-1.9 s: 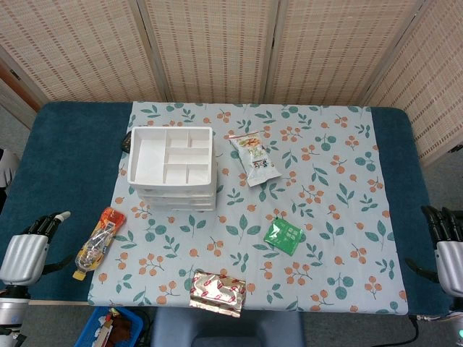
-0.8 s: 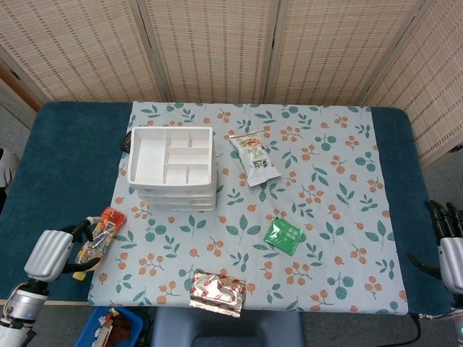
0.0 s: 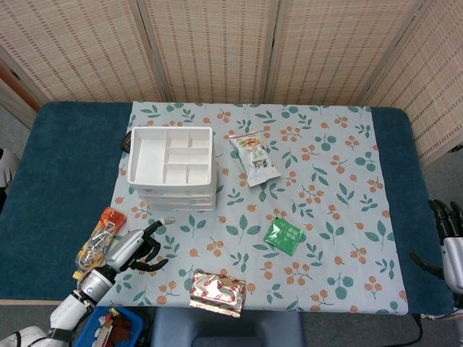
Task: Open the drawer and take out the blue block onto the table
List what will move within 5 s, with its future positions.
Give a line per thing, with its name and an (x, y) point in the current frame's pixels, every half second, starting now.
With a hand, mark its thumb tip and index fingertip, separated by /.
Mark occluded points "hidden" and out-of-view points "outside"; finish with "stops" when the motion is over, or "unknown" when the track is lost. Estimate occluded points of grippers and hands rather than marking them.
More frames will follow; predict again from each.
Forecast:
left robot hand: (168, 260)/(174, 220) (182, 240)/(179, 205) (186, 231)/(179, 198) (191, 227)/(183, 195) (193, 223)/(186, 193) (193, 219)/(187, 193) (193, 218)/(186, 194) (191, 224)/(182, 200) (187, 230)/(178, 205) (173, 235)/(165, 206) (164, 236)/(161, 202)
right robot hand: (410, 254)/(430, 201) (412, 255)/(433, 202) (415, 257)/(436, 204) (417, 257)/(439, 205) (419, 258)/(442, 206) (420, 259)/(443, 207) (420, 259)/(443, 207) (418, 259)/(441, 207) (417, 259)/(440, 207) (420, 257)/(444, 205) (423, 256)/(449, 203)

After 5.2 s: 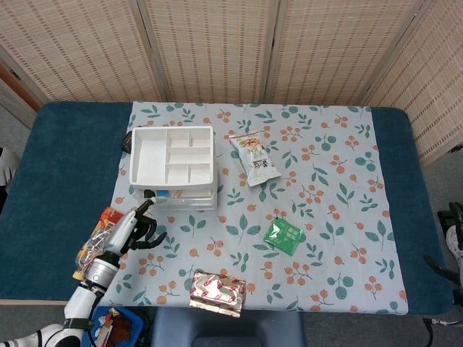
clear plastic drawer: (175, 179) (175, 179) (175, 182) (175, 195) (174, 202) stops
blue block: (163, 192) (163, 192) (162, 195) (161, 206) (160, 213) stops
wooden stick: (183, 186) (183, 186) (183, 190) (183, 201) (182, 208) stops
small black-capped bottle: (149, 192) (149, 192) (149, 196) (147, 208) (146, 216) (147, 217) (147, 218) (147, 218) hidden hidden hidden
left robot hand: (166, 233)/(165, 199) (168, 227)/(168, 194) (171, 229)/(169, 200) (169, 240)/(168, 213) (161, 242)/(163, 215) (152, 234)/(155, 207) (151, 217)/(163, 195) (161, 216)/(182, 198) (165, 216)/(189, 201) (159, 218)/(183, 202) (159, 218)/(182, 203)
right robot hand: (424, 256)/(451, 204) (427, 258)/(454, 206) (426, 258)/(454, 206) (426, 259)/(454, 206) (429, 258)/(456, 206) (434, 256)/(461, 205) (436, 254)/(462, 204) (437, 256)/(462, 205) (434, 255)/(462, 203) (431, 254)/(460, 201) (430, 254)/(458, 200)

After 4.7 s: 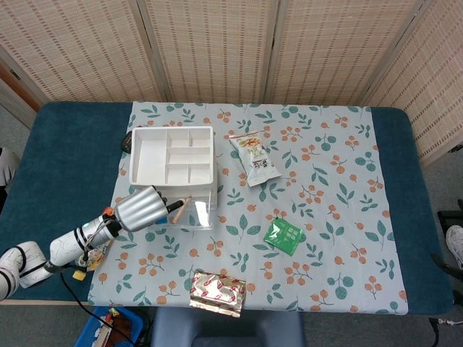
left robot hand: (159, 218)/(184, 202) (158, 218)/(182, 204) (160, 218)/(183, 203) (163, 216)/(188, 202) (166, 216)/(190, 202) (165, 218)/(185, 207) (165, 218)/(184, 210) (166, 218)/(185, 212) (167, 218)/(183, 214) stops

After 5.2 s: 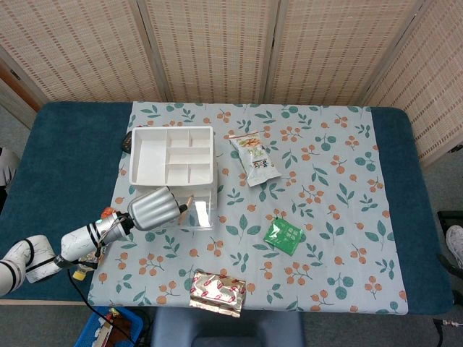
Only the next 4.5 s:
left robot hand: (166, 214)/(180, 210) (149, 207)/(164, 202) (124, 210)/(139, 204) (138, 241)/(153, 237) (164, 260)/(179, 256) (169, 264)/(185, 258) (166, 265)/(187, 255) (147, 265)/(168, 246) (100, 253)/(107, 226) (68, 252)/(67, 222)
right robot hand: (437, 254)/(462, 204) (435, 253)/(462, 202) (430, 252)/(459, 198) (428, 251)/(456, 197) (432, 252)/(462, 200) (433, 253)/(462, 201) (433, 253)/(462, 201) (430, 254)/(461, 200) (423, 258)/(450, 205) (408, 266)/(427, 213)

